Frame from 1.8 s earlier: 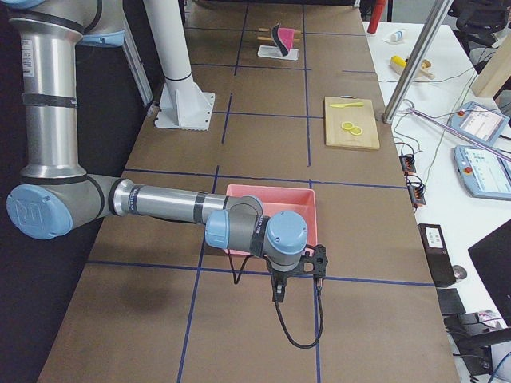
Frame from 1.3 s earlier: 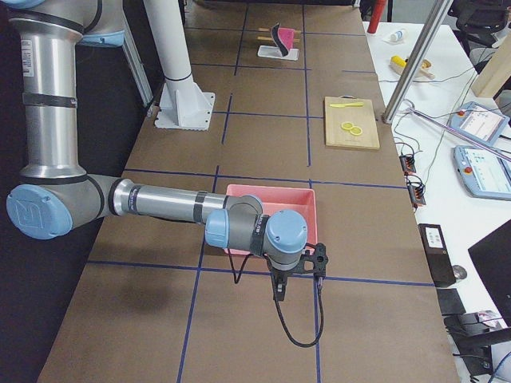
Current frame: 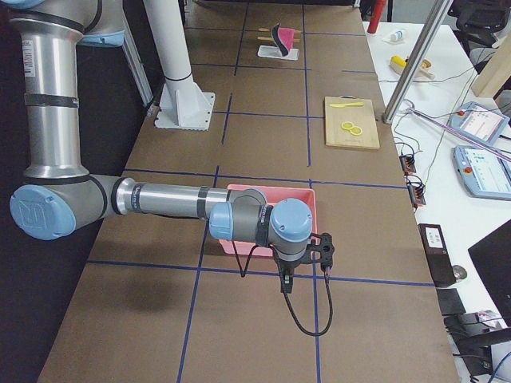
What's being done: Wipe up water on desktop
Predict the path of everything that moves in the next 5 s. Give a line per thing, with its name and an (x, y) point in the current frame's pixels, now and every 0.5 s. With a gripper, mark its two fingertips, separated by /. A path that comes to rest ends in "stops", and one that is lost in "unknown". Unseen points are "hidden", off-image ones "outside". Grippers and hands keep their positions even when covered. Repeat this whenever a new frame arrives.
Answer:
pink and grey cloth: (283, 39) (283, 39) (283, 39) (283, 39) (283, 39) (283, 39) (283, 39) (283, 39) (283, 37) (284, 30) (284, 24)
robot's left gripper: outside (287, 8)/(288, 11) (282, 18)/(284, 22) (279, 22)/(280, 27) (278, 24)/(280, 28) (279, 26)/(279, 28) (278, 26)/(279, 28) (278, 27)/(278, 29) (278, 29)/(278, 29) (277, 25)/(277, 26) (280, 11)/(280, 11)
robot's right gripper: (287, 253)/(286, 284) (288, 252)/(287, 282) (289, 251)/(288, 282) (290, 248)/(290, 278) (290, 247)/(290, 277) (290, 247)/(290, 277) (290, 247)/(290, 277) (290, 247)/(290, 277) (290, 247)/(290, 277) (294, 237)/(296, 267) (296, 224)/(300, 252)

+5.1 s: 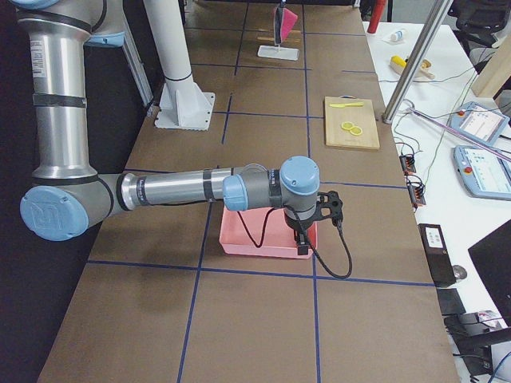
pink and grey cloth: (284, 23) (292, 25) (298, 30) (301, 42) (298, 52) (291, 60) (285, 67) (281, 70) (278, 74) stops
robot's left gripper: (281, 9)/(281, 9) (289, 3)/(289, 3) (296, 16)/(296, 16) (297, 35)/(298, 35) (299, 41)/(299, 41) (291, 44)/(291, 44) (282, 51)/(282, 51) (277, 54)/(277, 54) (273, 57)/(273, 57) stops
robot's right gripper: (297, 221)/(301, 249) (306, 176)/(312, 201) (299, 132)/(305, 154) (296, 98)/(303, 117) (281, 74)/(292, 90) (267, 65)/(279, 78) (265, 65)/(277, 78) (264, 65)/(275, 77) (264, 64)/(275, 76) (265, 64)/(274, 75) (269, 67)/(272, 70)

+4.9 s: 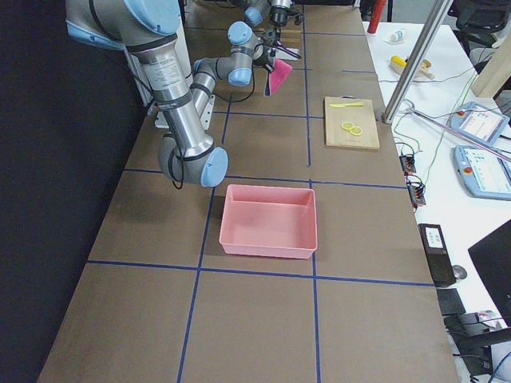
pink and grey cloth: (277, 76) (276, 76) (275, 77) (271, 80) (261, 89) (252, 99) (250, 110) (251, 121) (255, 133) (270, 143) (275, 147)
robot's left gripper: (273, 58)/(273, 58) (273, 58)/(273, 58) (272, 58)/(272, 58) (273, 56)/(276, 54) (283, 44)/(287, 43) (293, 26)/(300, 23) (304, 16)/(308, 15) (304, 9)/(306, 10) (302, 5)/(304, 6) stops
robot's right gripper: (268, 67)/(273, 71) (270, 68)/(271, 69) (270, 68)/(271, 69) (270, 68)/(270, 68) (262, 70)/(262, 71) (250, 85)/(250, 86) (250, 98)/(251, 98) (249, 109)/(249, 110) (259, 124)/(259, 125) (276, 139)/(276, 140) (294, 154)/(294, 154)

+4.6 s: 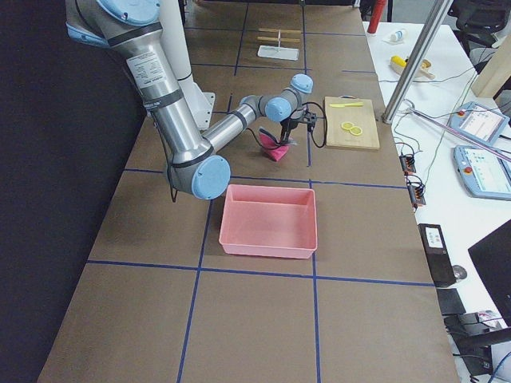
pink and grey cloth: (275, 145) (275, 147) (276, 149) (276, 151) (257, 139) (256, 137) (275, 145) (295, 154) (288, 150) (281, 159) (274, 180)
robot's left gripper: (302, 5)/(303, 7) (302, 3)/(303, 6) outside/(300, 1) outside outside/(299, 1) outside/(298, 1) outside/(297, 1) outside/(297, 1) outside/(294, 1) outside/(292, 4) outside/(291, 5)
robot's right gripper: (280, 143)/(280, 144) (299, 158)/(299, 159) (303, 163)/(303, 163) (278, 144)/(278, 144) (251, 125)/(251, 126) (258, 129)/(258, 129) (282, 145)/(282, 145) (297, 146)/(297, 147) (292, 138)/(292, 138) (288, 142)/(288, 143) (279, 170)/(279, 171)

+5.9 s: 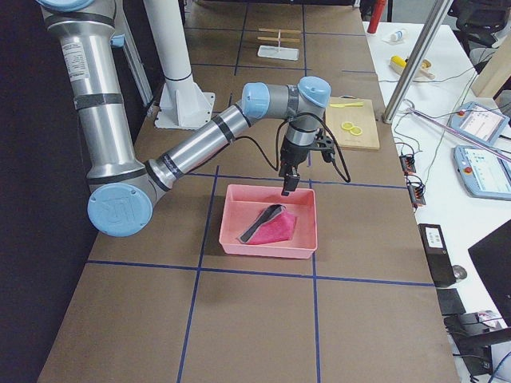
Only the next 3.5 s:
robot's right gripper: (282, 178)/(285, 195) (286, 192)/(289, 217) (287, 206)/(288, 232) (289, 217)/(288, 245) (281, 239)/(279, 267) (282, 247)/(280, 276) stops

